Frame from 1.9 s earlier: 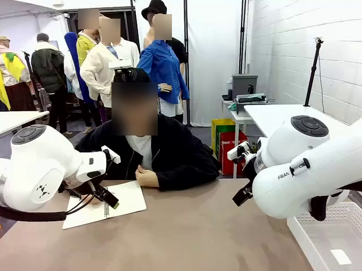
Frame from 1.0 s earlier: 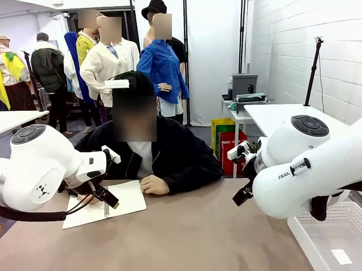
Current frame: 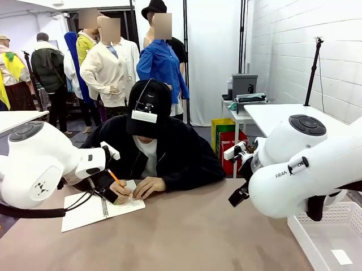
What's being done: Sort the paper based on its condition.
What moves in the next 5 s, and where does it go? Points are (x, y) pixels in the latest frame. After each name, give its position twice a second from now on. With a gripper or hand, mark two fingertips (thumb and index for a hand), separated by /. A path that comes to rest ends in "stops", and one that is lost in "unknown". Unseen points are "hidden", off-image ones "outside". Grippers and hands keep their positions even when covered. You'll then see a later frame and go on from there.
hand on the left: (130, 192)/(127, 196) (130, 192)/(128, 195) (131, 192)/(129, 196) (131, 193)/(129, 196) (130, 193)/(128, 196) (129, 193)/(127, 196) (127, 193)/(126, 196) (126, 193)/(125, 196) (124, 193)/(123, 197) (122, 193)/(121, 198) (122, 194)/(120, 198)
robot's left gripper: (119, 204)/(102, 192) (114, 184)/(96, 171) (102, 172)/(83, 151) (102, 175)/(82, 154) (100, 171)/(81, 150) (107, 171)/(88, 153) (111, 153)/(93, 140) (101, 131)/(82, 119) (89, 123)/(70, 112) stops
robot's right gripper: (253, 192)/(233, 205) (234, 192)/(214, 204) (234, 163)/(215, 175) (243, 146)/(225, 158) (241, 146)/(222, 158) (240, 144)/(221, 154) (238, 132)/(218, 143) (244, 108)/(224, 117) (253, 102)/(232, 109) stops

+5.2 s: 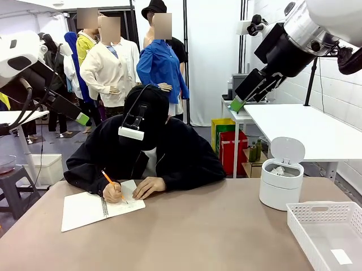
white spiral notebook: (103, 204) (103, 204) (103, 204) (103, 204) (103, 204) (107, 204) (114, 202) stops
orange pencil: (115, 187) (114, 186) (113, 187) (112, 187) (101, 188) (90, 193) (99, 203) stops
white sheet of notebook paper: (122, 199) (122, 199) (122, 199) (122, 199) (122, 199) (126, 200) (133, 202) (133, 202) (133, 200) (131, 196) (129, 192)
hand on the left: (122, 194)/(120, 198) (120, 194)/(119, 198) (120, 194)/(118, 198) (118, 194)/(117, 199) (106, 195)/(102, 201) (90, 202)/(82, 209) (99, 212)/(89, 219) (107, 202)/(98, 214) (112, 199)/(104, 213) stops
hand on the right: (137, 188)/(133, 197) (137, 188)/(133, 197) (137, 188)/(133, 197) (137, 188)/(133, 197) (135, 188)/(131, 196) (128, 196)/(126, 205) (119, 208)/(120, 221) (122, 201)/(120, 213) (132, 196)/(127, 205) (143, 192)/(135, 200) (145, 186)/(137, 195)
robot's left gripper: (88, 123)/(68, 112) (90, 122)/(71, 112) (92, 113)/(73, 104) (94, 109)/(77, 101) stops
robot's right gripper: (254, 101)/(233, 108) (246, 101)/(225, 108) (243, 100)/(223, 106) stops

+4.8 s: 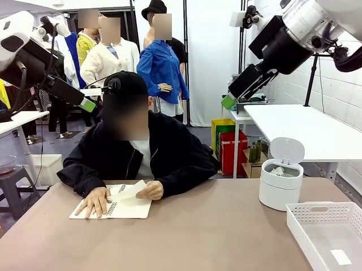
white sheet of notebook paper: (128, 194) (130, 190) (141, 188) (146, 188) (143, 186) (137, 177) (120, 172) (120, 174) (130, 172) (151, 167) (197, 193)
hand on the left: (111, 200)/(105, 213) (111, 200)/(105, 213) (110, 201)/(104, 214) (110, 202)/(103, 214) (108, 197)/(101, 210) (120, 167)/(128, 187) (117, 165)/(125, 175) (117, 170)/(125, 178) (122, 176)/(134, 185) (134, 176)/(130, 183) (133, 172)/(130, 181)
hand on the right: (144, 187)/(136, 196) (146, 185)/(139, 194) (151, 188)/(151, 194) (152, 190)/(156, 194) (151, 184)/(146, 191) (139, 176)/(133, 183) (132, 173)/(123, 166) (122, 169)/(108, 162) (123, 165)/(116, 167) (139, 159)/(143, 164) (183, 193)/(193, 199)

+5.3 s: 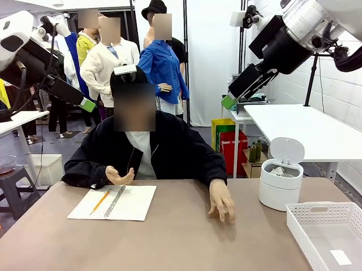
white spiral notebook: (113, 203) (113, 203) (113, 203) (112, 202) (107, 200) (98, 202) stops
orange pencil: (101, 202) (101, 202) (101, 202) (100, 196) (95, 166) (116, 183) (117, 186) (117, 186) (116, 186) stops
white sheet of notebook paper: (132, 203) (132, 203) (132, 203) (131, 202) (126, 199) (117, 196) stops
hand on the left: (132, 169)/(130, 180) (131, 169)/(128, 180) (123, 169)/(122, 180) (107, 169)/(107, 178) (94, 169)/(91, 177) (122, 189)/(121, 194) (126, 193)/(123, 197) (126, 193)/(123, 197) (125, 193)/(122, 197) stops
hand on the right: (210, 214)/(222, 221) (169, 195)/(174, 204) (145, 187)/(145, 195) (145, 192)/(144, 198) (140, 191)/(137, 198) (131, 185)/(126, 192) (132, 186)/(127, 194) stops
robot's right gripper: (244, 98)/(224, 106) (244, 98)/(224, 106) (244, 98)/(224, 106) (244, 98)/(224, 106) (254, 132)/(234, 137) (258, 161)/(238, 167) (244, 177)/(227, 185) (242, 178)/(225, 187) (242, 182)/(225, 191) (248, 200)/(232, 210) (239, 210)/(224, 219)

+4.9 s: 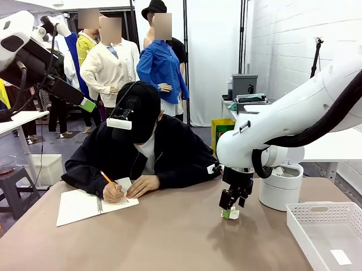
orange pencil: (114, 186) (113, 187) (111, 186) (106, 186) (107, 188) (107, 188) (107, 188) stops
white sheet of notebook paper: (230, 213) (230, 213) (230, 213) (230, 213) (230, 213) (230, 211) (227, 201) (231, 165) (255, 143) (281, 149) (286, 158)
hand on the left: (123, 193)/(120, 198) (123, 194)/(120, 198) (120, 193)/(118, 198) (115, 192)/(113, 197) (115, 194)/(112, 198) (115, 194)/(112, 199) (114, 194)/(111, 199) (113, 194)/(111, 198) (112, 194)/(110, 199) stops
robot's right gripper: (241, 208)/(226, 217) (238, 212)/(224, 224) (238, 212)/(224, 223) (237, 212)/(225, 223) (236, 213)/(226, 222) (234, 214)/(228, 219) (228, 204)/(222, 209) (233, 164)/(226, 169) (258, 144)/(249, 147) (289, 149)/(279, 152) (291, 161)/(282, 164)

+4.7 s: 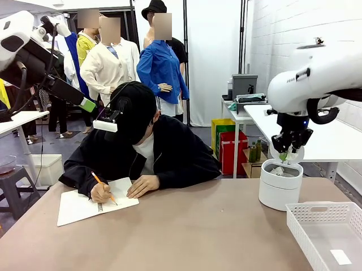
white spiral notebook: (98, 202) (98, 202) (103, 200) (111, 200) stops
orange pencil: (104, 189) (104, 189) (91, 193) (97, 202) (98, 201) stops
white sheet of notebook paper: (287, 155) (286, 159) (286, 172) (288, 174) stops
white sheet of notebook paper: (117, 196) (117, 196) (122, 198) (130, 200) (130, 200) (130, 198) (129, 196) (135, 188) (134, 179) (131, 171) (128, 162)
hand on the left: (111, 194)/(108, 199) (110, 194)/(107, 199) (89, 201)/(79, 209) (97, 208)/(87, 212) (107, 200)/(100, 210) (109, 199)/(104, 209) (109, 200)/(104, 210) (108, 200)/(103, 210) (112, 190)/(112, 200) (118, 178)/(123, 188) (124, 166)/(133, 175)
hand on the right: (131, 187)/(127, 195) (131, 187)/(127, 195) (135, 181)/(130, 196) (116, 205)/(119, 220) (123, 193)/(120, 206) (137, 192)/(131, 202) (138, 189)/(142, 196) (148, 185)/(145, 192) (146, 178)/(141, 185) (141, 170)/(136, 178) (135, 163)/(131, 170)
robot's right gripper: (293, 157)/(283, 160) (290, 160)/(281, 164) (293, 159)/(278, 164) (292, 157)/(271, 164) (276, 165)/(254, 169) (279, 164)/(258, 168) (279, 164)/(257, 168) (243, 160)/(224, 164) (229, 132)/(213, 139) (224, 97)/(207, 100) (226, 93)/(211, 95)

